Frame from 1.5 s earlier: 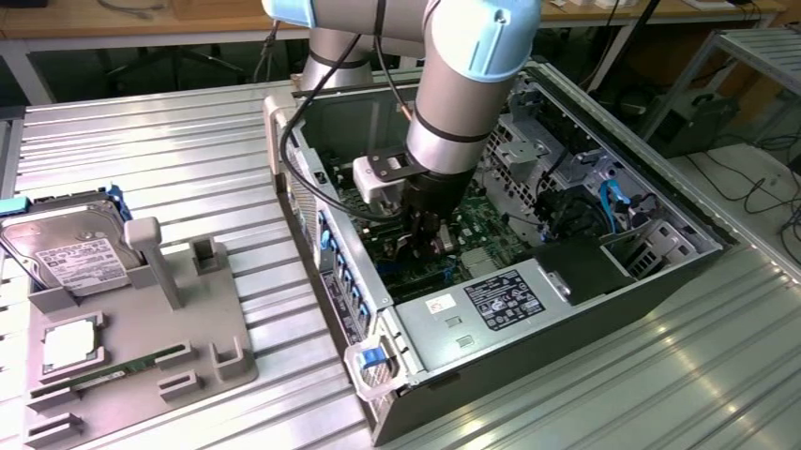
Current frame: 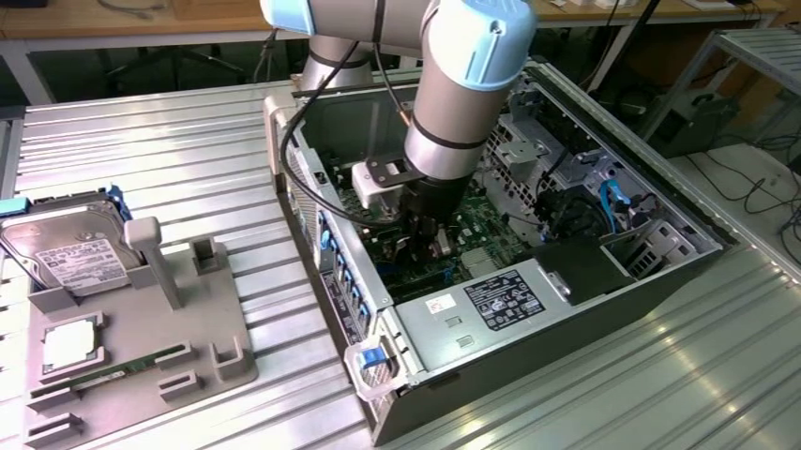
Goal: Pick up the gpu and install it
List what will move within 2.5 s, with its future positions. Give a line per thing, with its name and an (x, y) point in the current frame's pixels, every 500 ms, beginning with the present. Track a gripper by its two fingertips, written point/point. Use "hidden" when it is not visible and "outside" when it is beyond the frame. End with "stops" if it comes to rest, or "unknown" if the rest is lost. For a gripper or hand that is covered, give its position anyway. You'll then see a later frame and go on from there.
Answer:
gripper: (405, 251)/(410, 262) (405, 248)/(412, 262) (407, 240)/(415, 256) (411, 230)/(419, 246) (415, 219)/(424, 235) (418, 222)/(422, 230)

